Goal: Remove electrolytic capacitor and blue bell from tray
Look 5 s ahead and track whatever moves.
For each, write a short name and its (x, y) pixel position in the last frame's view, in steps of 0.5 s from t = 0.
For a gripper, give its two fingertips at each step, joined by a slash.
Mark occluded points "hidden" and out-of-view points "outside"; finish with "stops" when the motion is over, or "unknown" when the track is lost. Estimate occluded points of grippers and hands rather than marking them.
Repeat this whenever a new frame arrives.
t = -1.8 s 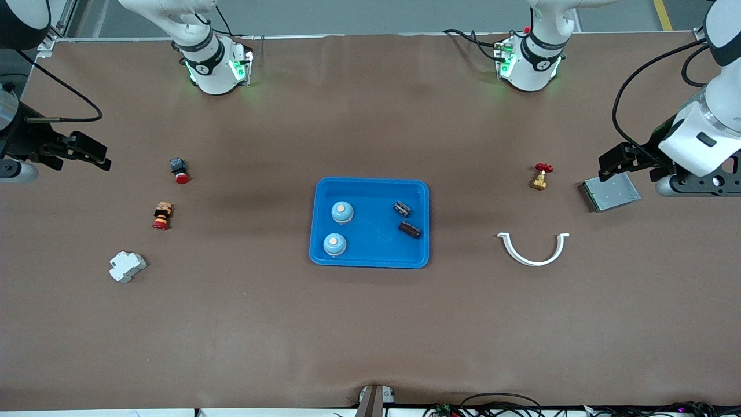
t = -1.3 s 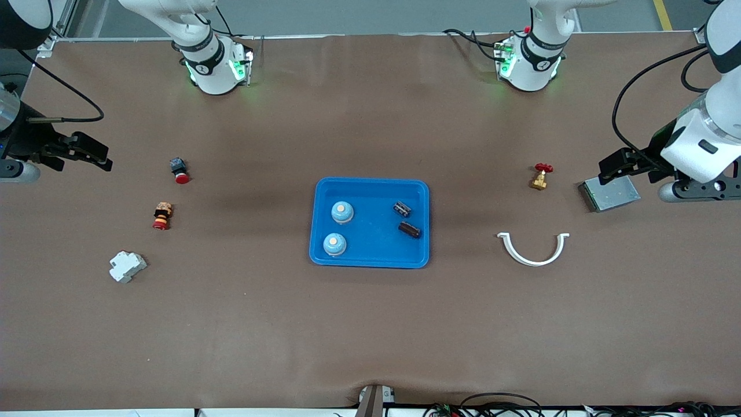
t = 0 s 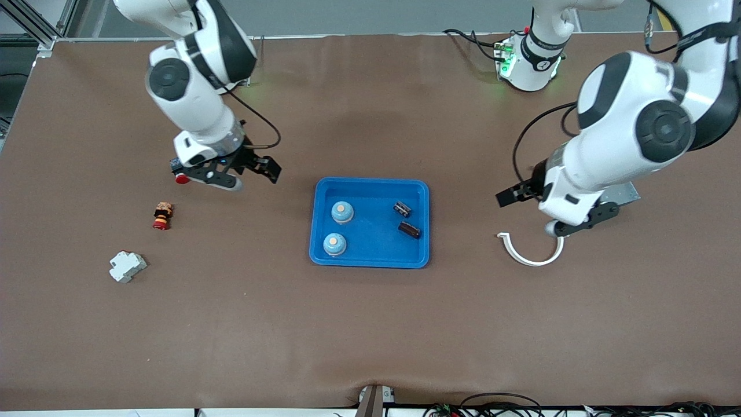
blue bell: (342, 212) (342, 212) (342, 212) (342, 212) (341, 212) (341, 212) (333, 212) (289, 210) (250, 201) (221, 201) (210, 205)
dark brown electrolytic capacitor: (409, 229) (409, 229) (409, 229) (409, 229) hidden hidden hidden hidden (406, 235) (409, 239) (448, 242)
robot's left gripper: (501, 202)/(537, 188) (448, 233)/(472, 208) (417, 252)/(432, 224) (410, 257)/(424, 229) (404, 253)/(419, 226) (402, 250)/(416, 224) (402, 248)/(416, 223) (402, 247)/(415, 224) (406, 242)/(411, 233) (406, 247)/(412, 237) (428, 243)/(436, 234)
robot's right gripper: (244, 172)/(275, 180) (292, 183)/(319, 194) (316, 190)/(342, 204) (327, 202)/(351, 216) (328, 205)/(352, 219) (334, 207)/(350, 216) (325, 206)/(343, 216) (279, 205)/(298, 213) (240, 198)/(259, 202) (211, 198)/(230, 200) (183, 201)/(202, 201)

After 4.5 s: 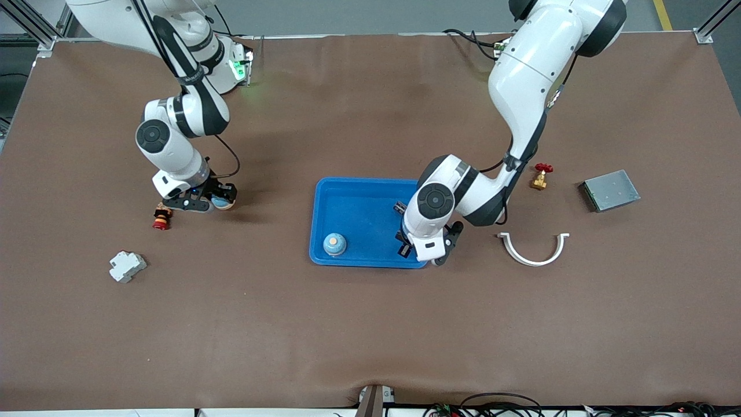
blue bell: (222, 200) (211, 204) (200, 209) (199, 216) (206, 218) stops
dark brown electrolytic capacitor: (406, 239) (445, 242) (483, 245) (513, 252) (531, 261) (538, 271) (541, 281) (540, 285) stops
robot's left gripper: (406, 246)/(412, 237) (425, 243)/(433, 234) (477, 252)/(486, 244) (508, 260)/(518, 253) (521, 264)/(531, 257) (542, 278)/(550, 271) (540, 288)/(547, 279) (541, 292)/(546, 282) (536, 295)/(541, 285) (536, 300)/(544, 283) (545, 303)/(561, 275)
robot's right gripper: (212, 198)/(231, 201) (185, 201)/(204, 201) (183, 206)/(201, 206) (189, 217)/(207, 218) (194, 219)/(221, 220) (233, 212)/(261, 220) (293, 211)/(319, 224) (320, 234)/(344, 249) (321, 237)/(345, 253) (323, 237)/(346, 250) (328, 237)/(345, 249)

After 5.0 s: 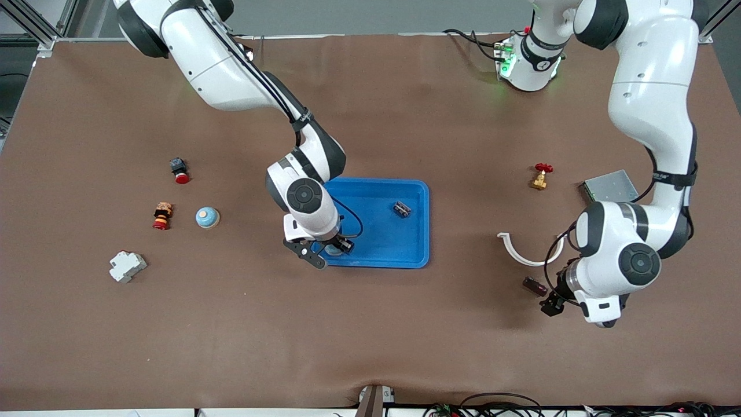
blue bell: (335, 244) (315, 244) (286, 238) (255, 225) (242, 219) stops
robot's left gripper: (544, 305)/(559, 277) (521, 277)/(541, 249) (447, 249)/(466, 219) (390, 228)/(409, 201) (382, 229)/(400, 205) (387, 225)/(404, 202) (391, 216)/(409, 192) (394, 210)/(405, 195) (397, 209)/(403, 200) (398, 223)/(405, 214) (446, 227)/(456, 218)
robot's right gripper: (327, 238)/(344, 249) (320, 235)/(339, 246) (275, 232)/(295, 239) (244, 222)/(264, 226) (230, 216)/(249, 220) (232, 213)/(251, 217) (231, 210)/(257, 215) (218, 196)/(248, 200) (181, 196)/(216, 196) (122, 189)/(160, 187) (71, 178)/(115, 177)

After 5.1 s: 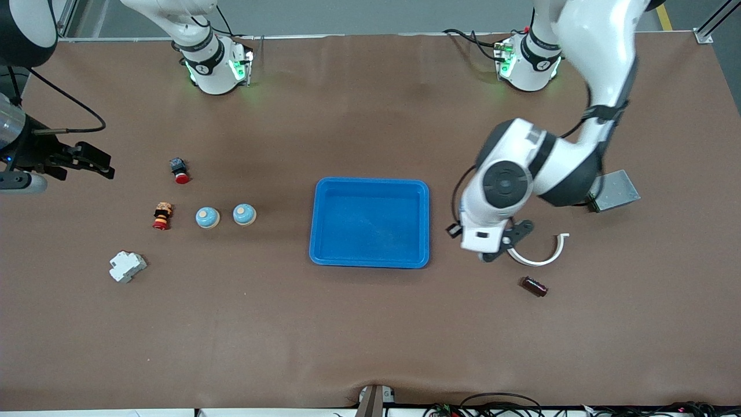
black striped electrolytic capacitor: hidden (546, 224) (542, 229) (538, 234) (537, 237) stops
robot's left gripper: (462, 226)/(472, 219) (536, 218)/(548, 214) (539, 224)/(550, 221) (528, 230)/(538, 228) (531, 233)/(542, 231) (530, 233)/(540, 230) (529, 233)/(539, 230) (527, 238)/(553, 232) (573, 234)/(607, 230) (635, 215)/(673, 216) (673, 202)/(716, 204)
robot's right gripper: (68, 176)/(111, 175) (58, 175)/(103, 177) (55, 180)/(99, 182) (56, 182)/(100, 183) (54, 180)/(98, 182) (58, 173)/(101, 176) (58, 171)/(101, 173) (59, 170)/(102, 172) (62, 168)/(104, 170) stops

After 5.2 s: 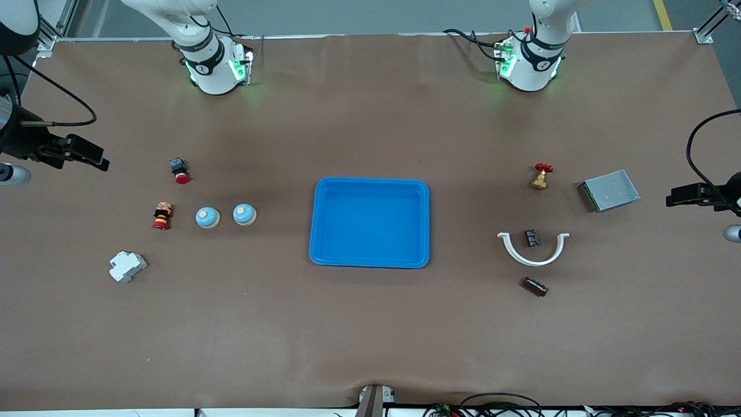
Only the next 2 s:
robot's left gripper: (669, 202)/(714, 206) (654, 204)/(703, 209) (637, 200)/(686, 207) (624, 189)/(673, 192) (623, 179)/(672, 181)

